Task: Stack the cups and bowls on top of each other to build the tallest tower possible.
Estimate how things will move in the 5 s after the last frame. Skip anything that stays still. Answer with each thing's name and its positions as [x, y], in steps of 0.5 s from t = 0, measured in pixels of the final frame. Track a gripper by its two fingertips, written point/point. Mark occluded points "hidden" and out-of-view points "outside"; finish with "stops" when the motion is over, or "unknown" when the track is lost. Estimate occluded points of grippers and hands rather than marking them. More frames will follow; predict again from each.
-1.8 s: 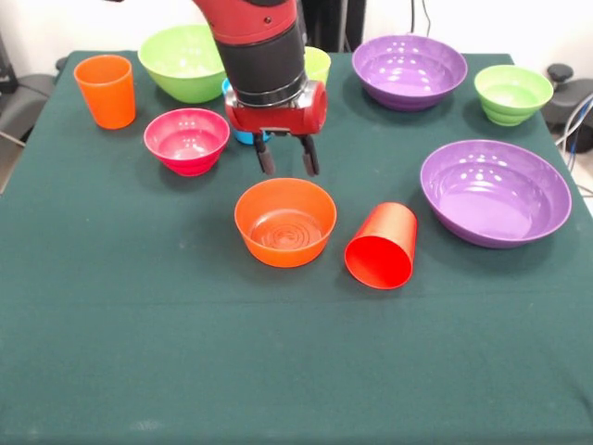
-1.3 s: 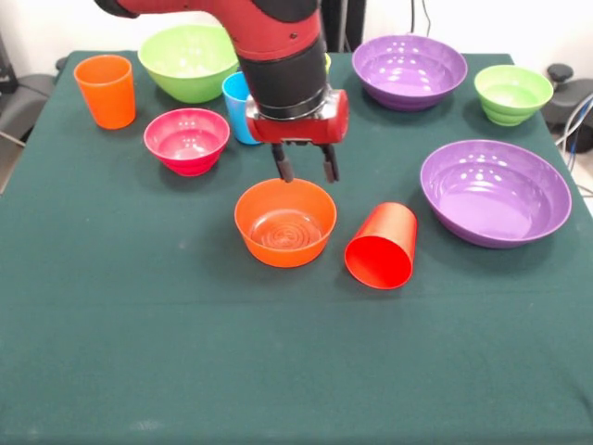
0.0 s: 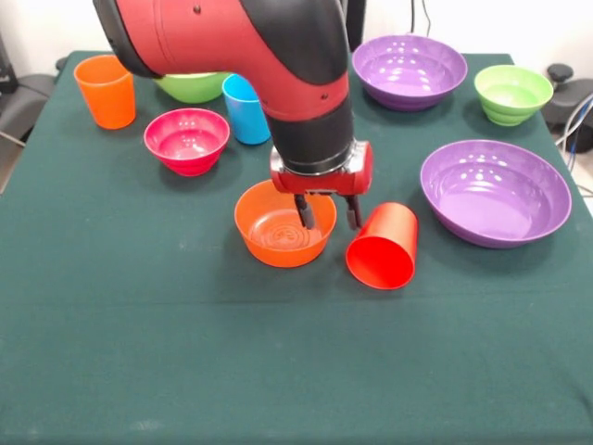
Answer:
orange bowl: [285, 222] [290, 220] [292, 220] [292, 222] [287, 209] [285, 172] [274, 121] [257, 90] [258, 54] [246, 30] [246, 11]
red cup: [384, 247] [401, 250] [415, 253] [421, 254] stops
robot gripper: [309, 227]/[357, 228] [321, 233]/[365, 234] [324, 234]/[361, 235] [327, 234]/[351, 238] [323, 217]/[345, 225] [324, 171]/[342, 180] [316, 110]/[334, 130] [300, 80]/[317, 103] [302, 43]/[318, 70] [288, 17]/[303, 46] [285, 4]/[300, 32]

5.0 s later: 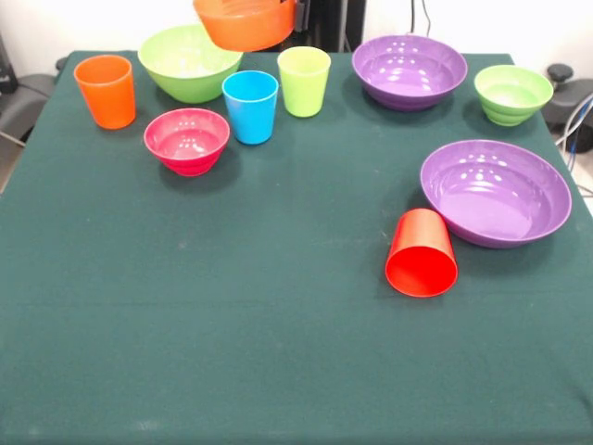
orange bowl: [246, 11] [260, 11] [262, 28] [259, 46] [259, 47] [264, 38] [267, 34] [269, 33] [272, 38] [283, 59] [283, 59]
robot gripper: [285, 4]/[300, 32] [297, 6]/[312, 31] [297, 20]/[312, 45] [292, 38]/[306, 63] [293, 40]/[306, 64] [297, 30]/[311, 55] [300, 26]/[314, 51] [301, 25]/[315, 50] [304, 29]/[319, 51] [305, 47]/[318, 51] [305, 51]/[316, 54]

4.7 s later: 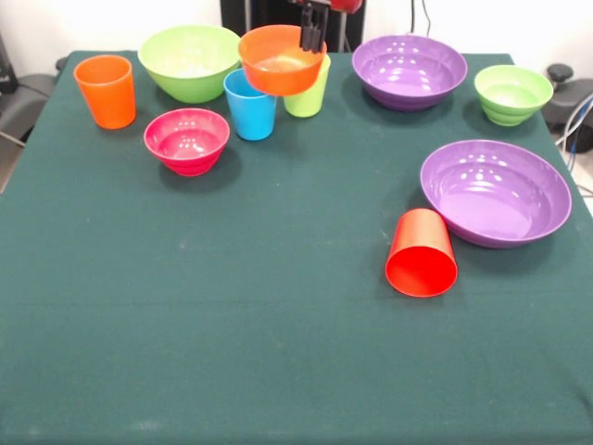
robot gripper: [305, 50]/[316, 52] [305, 52]/[316, 55] [306, 38]/[317, 41] [308, 27]/[318, 30] [315, 23]/[326, 26] [326, 11]/[337, 14] [327, 5]/[338, 7] outside outside outside outside

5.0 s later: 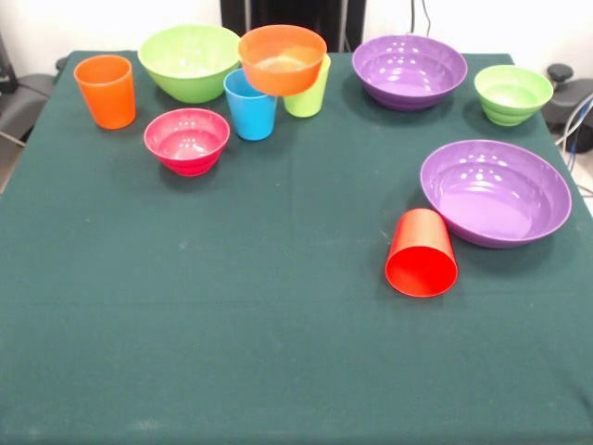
robot gripper: outside [206, 12]/[217, 15] [204, 31]/[215, 33] [208, 48]/[219, 50] [207, 56]/[218, 58] [188, 50]/[198, 53] [168, 44]/[179, 46] [160, 46]/[171, 48] [151, 48]/[162, 50] [136, 49]/[148, 52] [126, 48]/[151, 54]

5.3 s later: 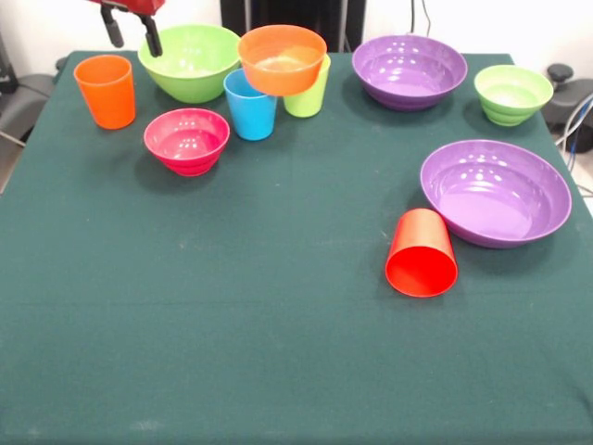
robot gripper: [119, 46]/[157, 56] [122, 48]/[161, 57] [120, 47]/[158, 55] [119, 48]/[158, 56] [126, 54]/[165, 61] [141, 58]/[180, 64] [154, 60]/[192, 65] [161, 63]/[198, 67] [165, 65]/[202, 68] [168, 67]/[204, 69] [164, 73]/[200, 76]

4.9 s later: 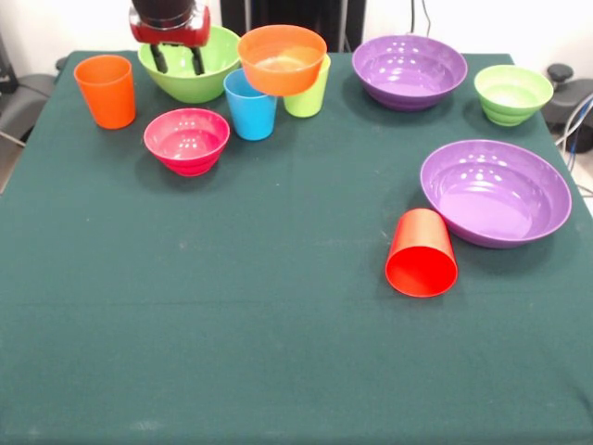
large green bowl: [191, 63] [191, 63] [189, 64] [186, 65] [174, 70] [155, 76] [146, 81] [143, 83] [142, 83] [134, 85] [130, 87]
orange cup: [107, 91] [107, 91] [107, 91] [107, 91] [94, 95] [63, 107] [47, 110] stops
robot gripper: [164, 72]/[200, 75] [164, 75]/[201, 80] [164, 78]/[201, 82] [160, 78]/[197, 83] [146, 83]/[184, 87] [131, 91]/[168, 94] [125, 97]/[162, 99] [121, 99]/[159, 100] [111, 98]/[149, 100] [95, 95]/[134, 99] [85, 88]/[124, 94]

